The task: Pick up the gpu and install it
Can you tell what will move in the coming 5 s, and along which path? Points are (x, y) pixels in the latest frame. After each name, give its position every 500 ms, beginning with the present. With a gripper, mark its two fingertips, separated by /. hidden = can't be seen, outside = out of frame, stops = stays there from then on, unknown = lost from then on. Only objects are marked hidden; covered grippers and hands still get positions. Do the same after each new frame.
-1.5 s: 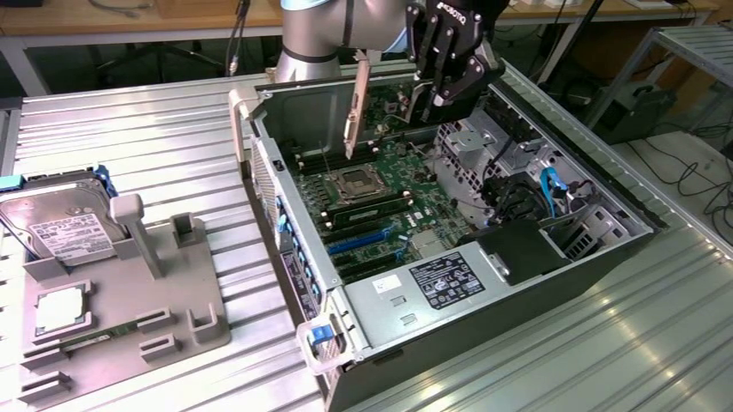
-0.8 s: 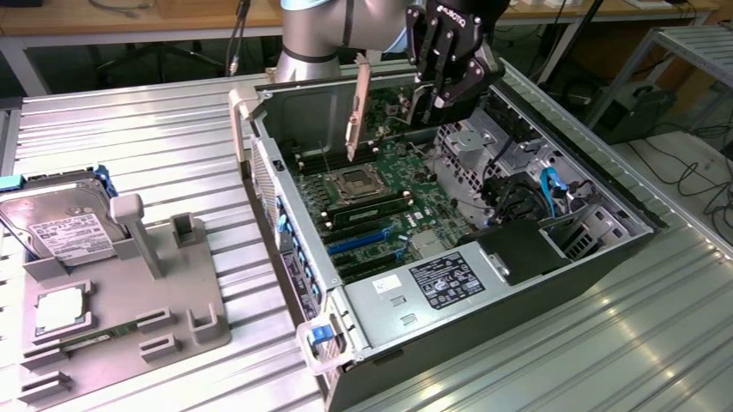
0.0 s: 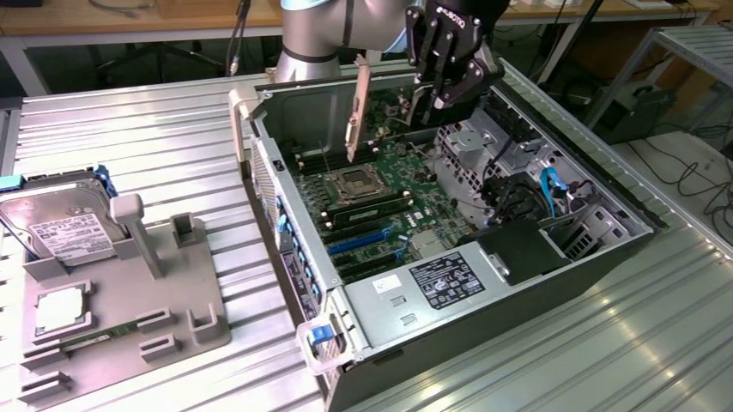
graphics card with metal bracket: (413, 103) (412, 105) (411, 107) (410, 109) (408, 111) (408, 113) (407, 115) (407, 116) (407, 118) stops
gripper: (422, 110)/(431, 120) (421, 112)/(430, 122) (421, 114)/(429, 124) (419, 114)/(427, 123) (418, 116)/(426, 126) (419, 118)/(427, 128) (419, 119)/(427, 129) (418, 121)/(426, 130) (418, 123)/(425, 132) stops

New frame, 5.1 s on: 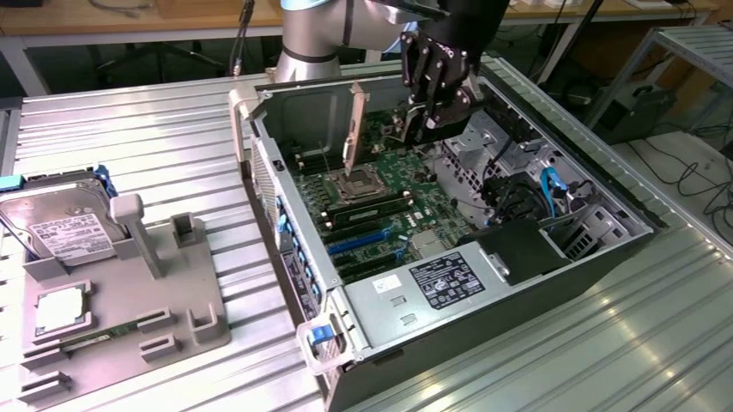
graphics card with metal bracket: (405, 124) (405, 126) (404, 128) (403, 129) (403, 132) (402, 135) (401, 137) (400, 139) (400, 141) stops
gripper: (416, 127)/(424, 137) (416, 129)/(423, 139) (415, 131)/(423, 140) (415, 133)/(422, 142) (414, 135)/(421, 145) (413, 138)/(420, 148) (412, 139)/(419, 149) (411, 142)/(418, 151) stops

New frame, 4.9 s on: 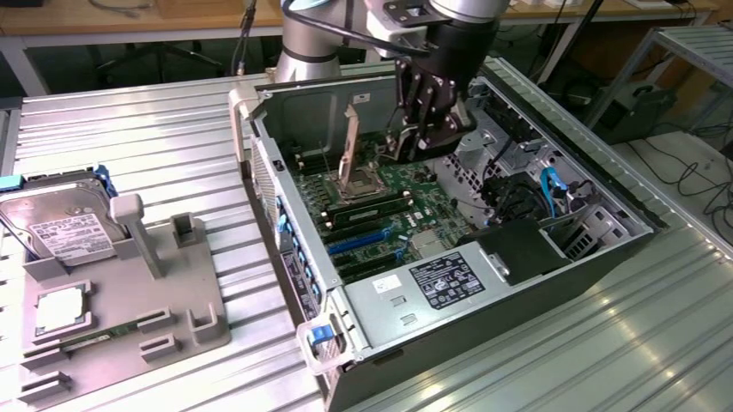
graphics card with metal bracket: (399, 144) (397, 147) (396, 149) (395, 152) (394, 154) (391, 158) (388, 163) (385, 167) (382, 172) (378, 178) (375, 184)
gripper: (410, 146)/(417, 156) (409, 148)/(416, 158) (409, 150)/(416, 159) (408, 151)/(415, 161) (407, 155)/(413, 164) (404, 160)/(410, 170) (401, 163)/(407, 172) (398, 168)/(404, 177) (393, 172)/(399, 182) (390, 175)/(396, 185) (386, 182)/(392, 191)

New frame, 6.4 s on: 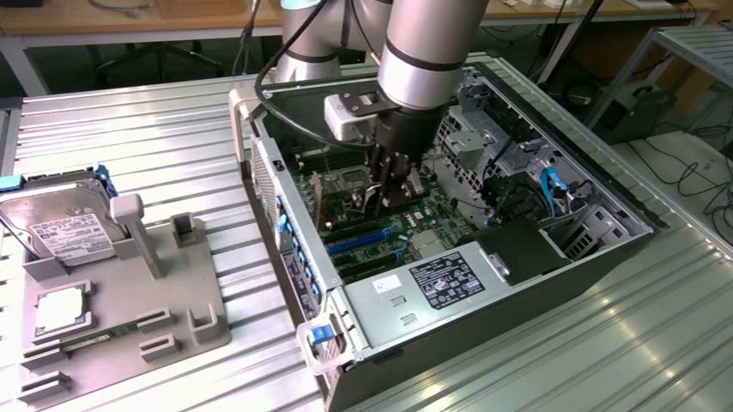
graphics card with metal bracket: (365, 203) (363, 207) (361, 211) (359, 215) (357, 219) (356, 220) (355, 222) stops
gripper: (377, 200)/(383, 210) (374, 205)/(380, 215) (372, 210)/(377, 220) (370, 214)/(376, 224) (368, 217)/(374, 227) (366, 219)/(371, 229) stops

